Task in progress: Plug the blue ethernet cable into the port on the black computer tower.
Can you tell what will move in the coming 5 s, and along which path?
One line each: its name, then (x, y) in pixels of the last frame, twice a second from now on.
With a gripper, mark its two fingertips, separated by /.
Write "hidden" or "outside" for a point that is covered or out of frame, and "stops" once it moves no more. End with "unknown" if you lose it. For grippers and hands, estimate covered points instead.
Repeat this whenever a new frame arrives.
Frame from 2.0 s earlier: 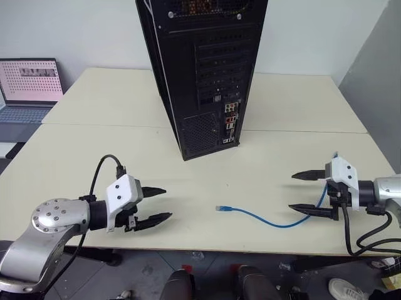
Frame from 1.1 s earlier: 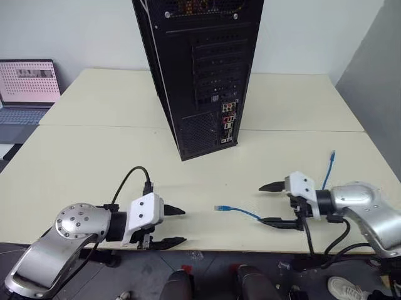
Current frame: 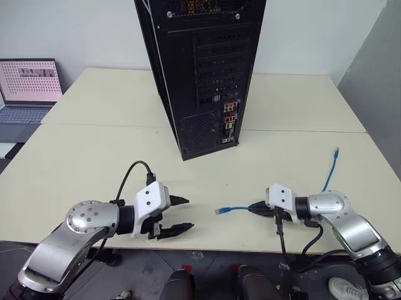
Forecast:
blue ethernet cable: (293, 207) (278, 191) (276, 189) (275, 189) (275, 192) (277, 190) (278, 190) (277, 189) (276, 191) (274, 204) (275, 204)
left gripper: (189, 201)/(194, 225) (200, 192)/(206, 214) (202, 189)/(206, 203) (204, 190)/(206, 197) (207, 187)/(207, 194) (210, 181)/(209, 189) (213, 176)/(211, 184) stops
right gripper: (248, 207)/(248, 210) (236, 191)/(236, 194) (234, 189)/(234, 193) (234, 189)/(234, 194) (231, 185)/(229, 197) (226, 180)/(222, 193) (222, 176)/(216, 189) (220, 174)/(215, 186) (219, 176)/(217, 182) (217, 179)/(217, 183) (219, 178)/(216, 186)

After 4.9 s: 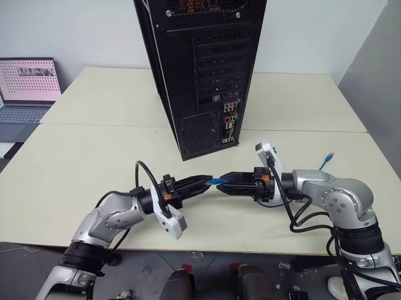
blue ethernet cable: (275, 204) (274, 206) (274, 208) (281, 203) (278, 183) (276, 182) (275, 181) stops
left gripper: (212, 177)/(211, 184) (212, 176)/(211, 184) (214, 179)/(214, 190) (198, 169)/(207, 189) (185, 150)/(212, 161) (175, 140)/(205, 154) (172, 136)/(204, 152) stops
right gripper: (219, 178)/(216, 186) (220, 179)/(218, 184) (221, 181)/(219, 186) (235, 162)/(232, 166) (235, 133)/(231, 137) (236, 128)/(231, 132) (235, 126)/(230, 130) (235, 126)/(230, 130) (234, 125)/(229, 129) (233, 123)/(228, 127) (231, 122)/(227, 126)

